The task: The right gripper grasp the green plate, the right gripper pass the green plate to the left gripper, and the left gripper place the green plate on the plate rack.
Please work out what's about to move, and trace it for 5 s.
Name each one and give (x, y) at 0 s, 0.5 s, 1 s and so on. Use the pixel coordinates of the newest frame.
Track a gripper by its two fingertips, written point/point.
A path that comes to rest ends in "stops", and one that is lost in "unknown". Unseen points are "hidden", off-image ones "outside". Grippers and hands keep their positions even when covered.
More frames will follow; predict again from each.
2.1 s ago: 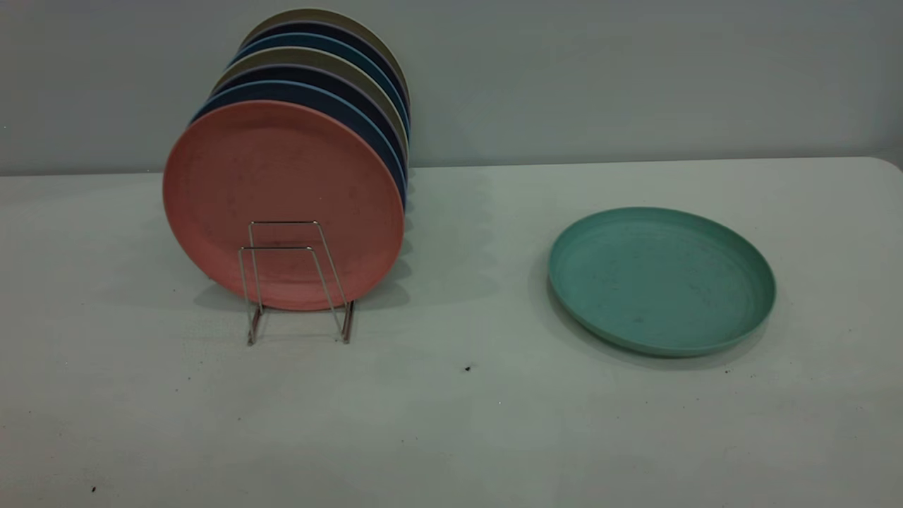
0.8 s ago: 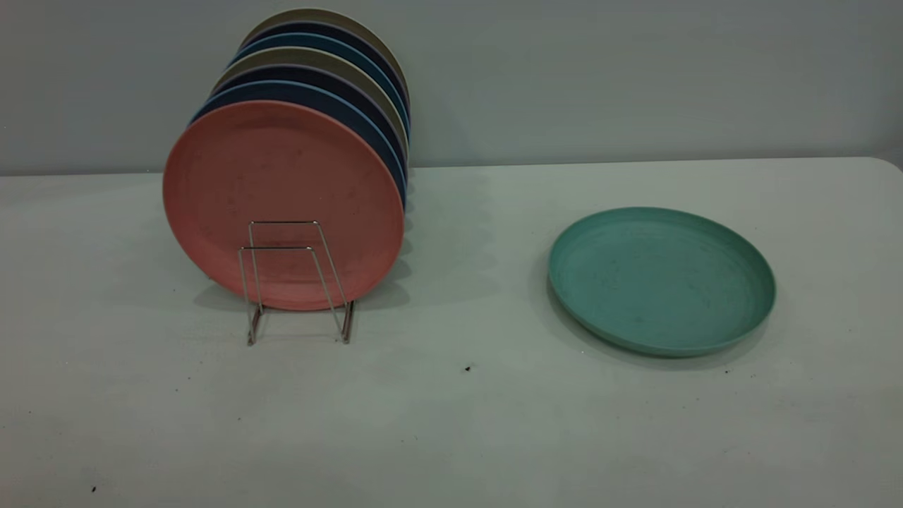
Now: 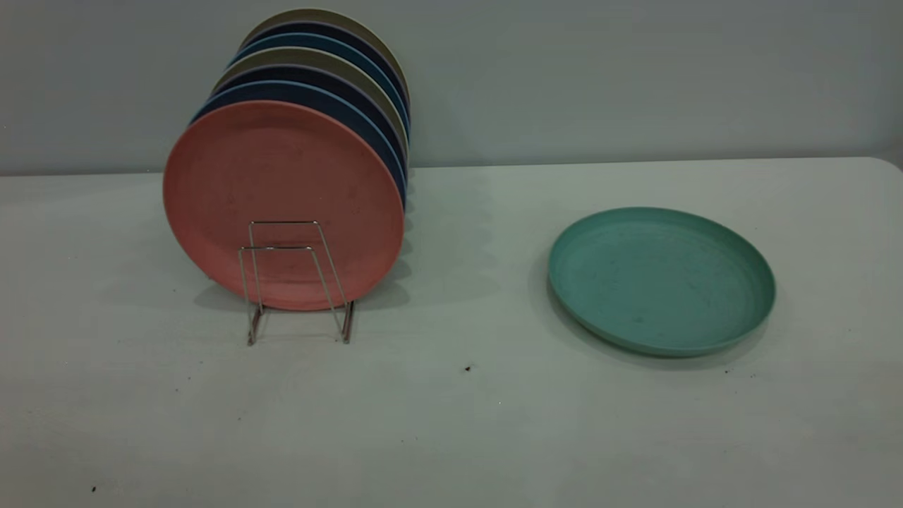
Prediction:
green plate: (662, 281) (662, 281) (662, 281) (662, 281) (662, 268) (663, 255) (663, 242) (505, 206) (333, 168) (274, 152) (273, 192)
robot's left gripper: outside outside outside outside outside outside outside (136, 194)/(187, 180) (190, 163)/(237, 146) (219, 135)/(232, 130) (207, 168)/(219, 170)
robot's right gripper: outside outside (749, 167)/(795, 180) (768, 256)/(807, 274) (747, 291)/(781, 312) (744, 307)/(748, 310) (768, 238)/(769, 238) (615, 180)/(616, 180) (480, 129)/(481, 129) (457, 104)/(468, 108) (542, 125)/(592, 133)

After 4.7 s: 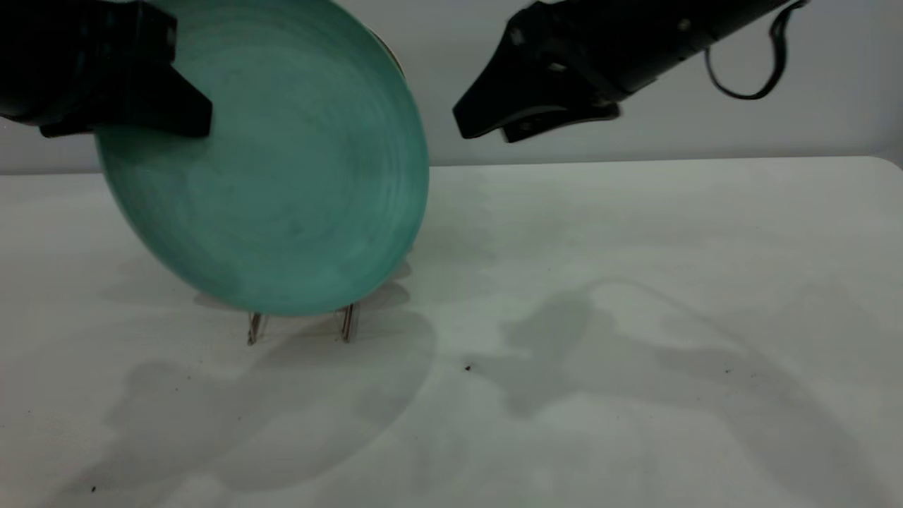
green plate: (262, 150) (277, 213) (252, 199) (229, 181) (228, 102) (232, 95) (230, 144) (236, 193) (259, 217) (274, 229) (274, 229)
robot's left gripper: (194, 121)/(208, 119) (232, 163)/(243, 168) (234, 162)/(235, 175) (222, 105)/(219, 120) outside/(215, 3) (226, 25)/(227, 40) (211, 71)/(211, 85) (229, 142)/(229, 154) (239, 130)/(240, 164) (229, 68)/(228, 113) (123, 89)/(154, 99)
robot's right gripper: (466, 117)/(503, 124) (598, 144)/(644, 149) (691, 213)/(736, 205) (692, 251)/(737, 243) (691, 266)/(736, 257) (692, 267)/(736, 259) (692, 268)/(736, 259) (692, 268)/(736, 259) (692, 268)/(736, 259) (692, 267)/(736, 259) (672, 215)/(716, 204)

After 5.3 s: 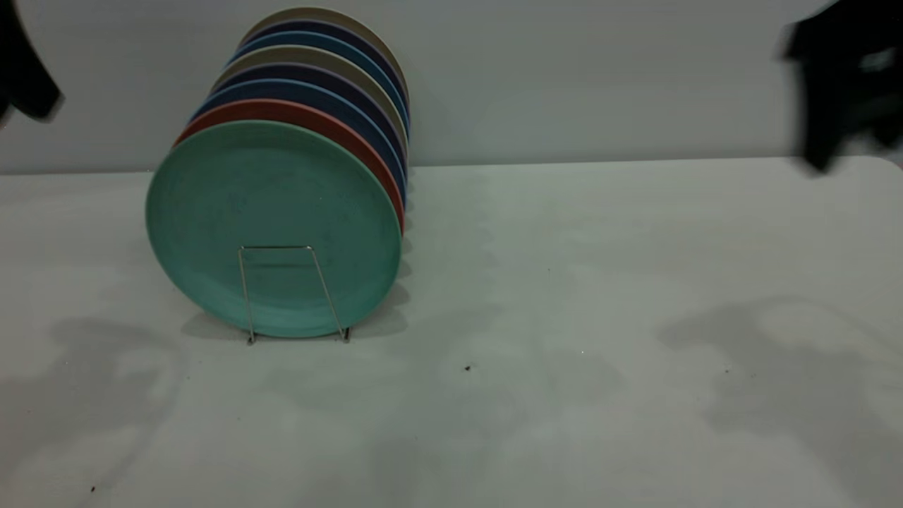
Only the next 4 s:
robot's left gripper: (2, 107)/(47, 100) outside outside outside outside outside outside outside outside
robot's right gripper: (821, 160)/(883, 139) outside outside outside outside outside outside outside outside

